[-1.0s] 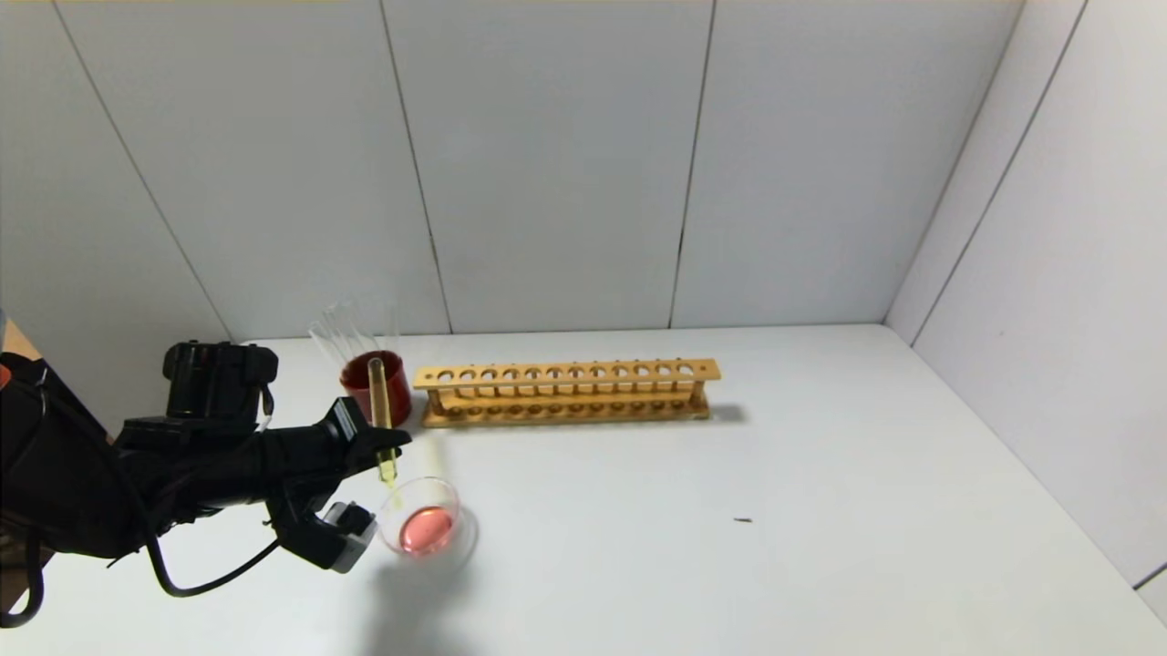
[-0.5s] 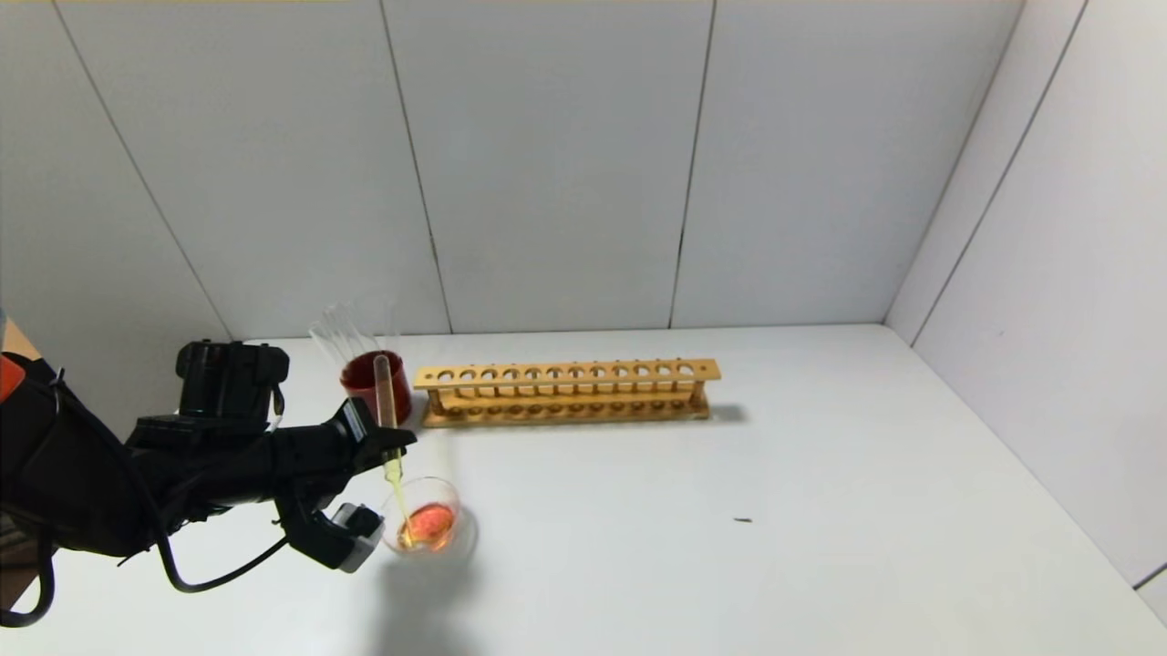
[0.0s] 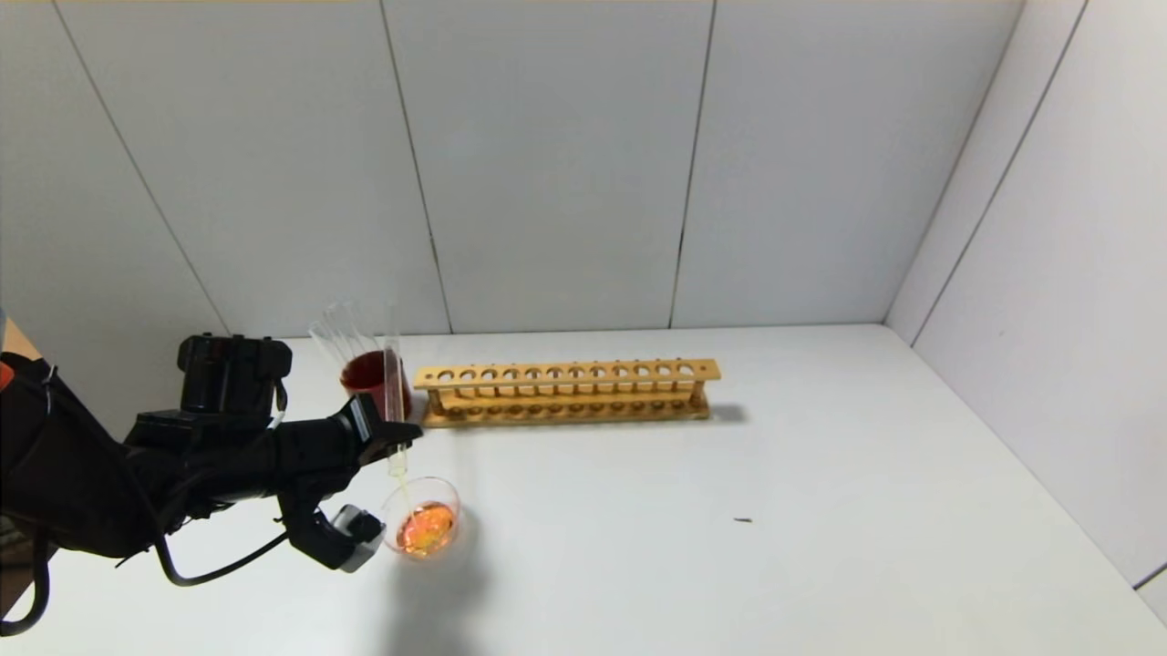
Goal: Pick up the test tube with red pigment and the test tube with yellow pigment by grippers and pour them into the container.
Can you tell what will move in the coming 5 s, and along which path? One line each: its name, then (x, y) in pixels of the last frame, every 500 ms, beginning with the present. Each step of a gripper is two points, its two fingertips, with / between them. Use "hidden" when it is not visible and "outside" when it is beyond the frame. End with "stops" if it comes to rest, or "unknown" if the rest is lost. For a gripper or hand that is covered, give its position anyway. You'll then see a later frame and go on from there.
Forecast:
test tube with yellow pigment: (394, 414) (390, 404) (390, 393) (387, 377) (382, 359) (376, 354) hidden (290, 264) (342, 288) (352, 305) (356, 326)
robot's left gripper: (416, 438)/(408, 447) (412, 429)/(405, 436) (412, 429)/(403, 436) (412, 414)/(403, 420) (413, 404)/(404, 410) (368, 345)/(361, 355) (279, 217)/(287, 234) (288, 229)/(304, 238) (353, 253)/(367, 258) (357, 271)/(370, 275) (360, 292)/(372, 296)

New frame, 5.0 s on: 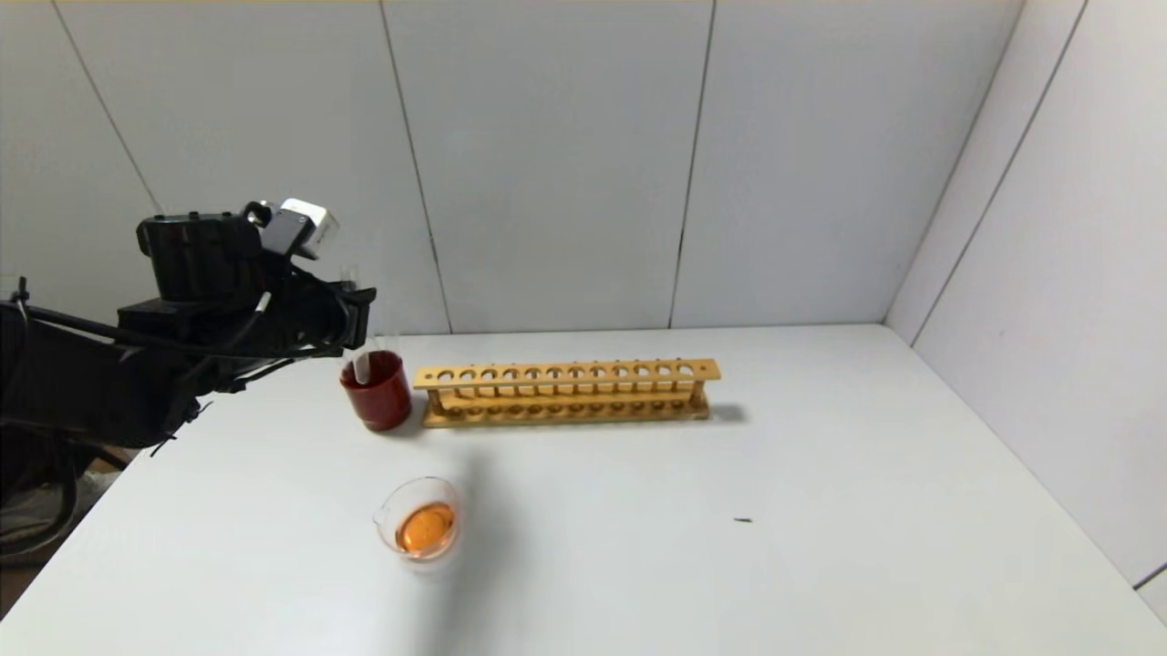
test tube with yellow pigment: (356, 326) (362, 346) (366, 356) stops
robot's left gripper: (360, 292)/(372, 296) (363, 316)/(374, 319) (369, 329)/(380, 332) (350, 312)/(392, 325) (316, 270)/(388, 292) (134, 207)/(252, 243) outside/(33, 497) outside outside outside outside

